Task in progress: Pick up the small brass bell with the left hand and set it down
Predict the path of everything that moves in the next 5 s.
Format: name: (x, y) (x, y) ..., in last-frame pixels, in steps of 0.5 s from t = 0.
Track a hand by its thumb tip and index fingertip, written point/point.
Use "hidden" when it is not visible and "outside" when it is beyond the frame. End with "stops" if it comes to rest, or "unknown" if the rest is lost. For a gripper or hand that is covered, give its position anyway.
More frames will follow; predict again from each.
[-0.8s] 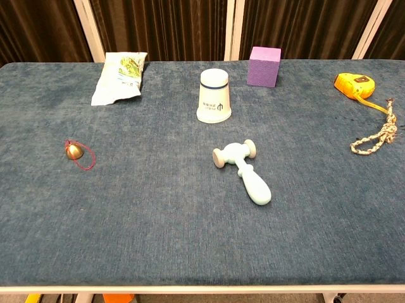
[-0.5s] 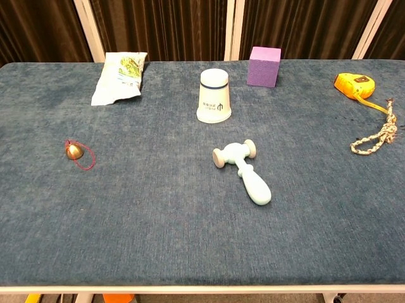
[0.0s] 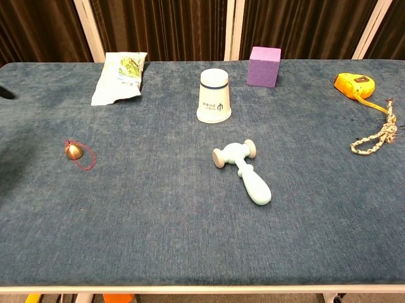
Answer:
small brass bell with red string: (74, 151) (74, 151) (74, 151) (74, 151) (75, 151) (75, 151) (75, 151) (73, 142) (47, 103) (51, 113) (51, 126)
left robot hand: (0, 142)/(14, 97) (35, 148)/(46, 119) (54, 151)/(65, 133) (62, 150)/(70, 138) (67, 150)/(71, 142) (67, 149)/(69, 142) (68, 148)/(70, 142) (64, 140)/(66, 135) (39, 102)/(40, 95) (41, 109)/(43, 103) (43, 121)/(45, 116)

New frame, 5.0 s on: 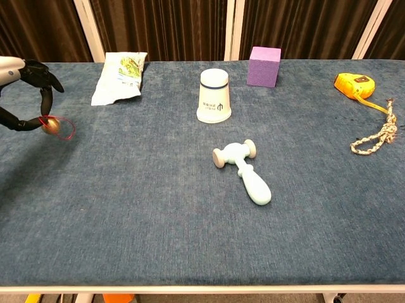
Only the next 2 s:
small brass bell with red string: (51, 126) (56, 130) (59, 138) (60, 143) (61, 143)
left robot hand: (43, 121)/(45, 116) (49, 125)/(50, 120) (51, 134)/(52, 129) (53, 138)/(65, 120) (18, 130)/(27, 80)

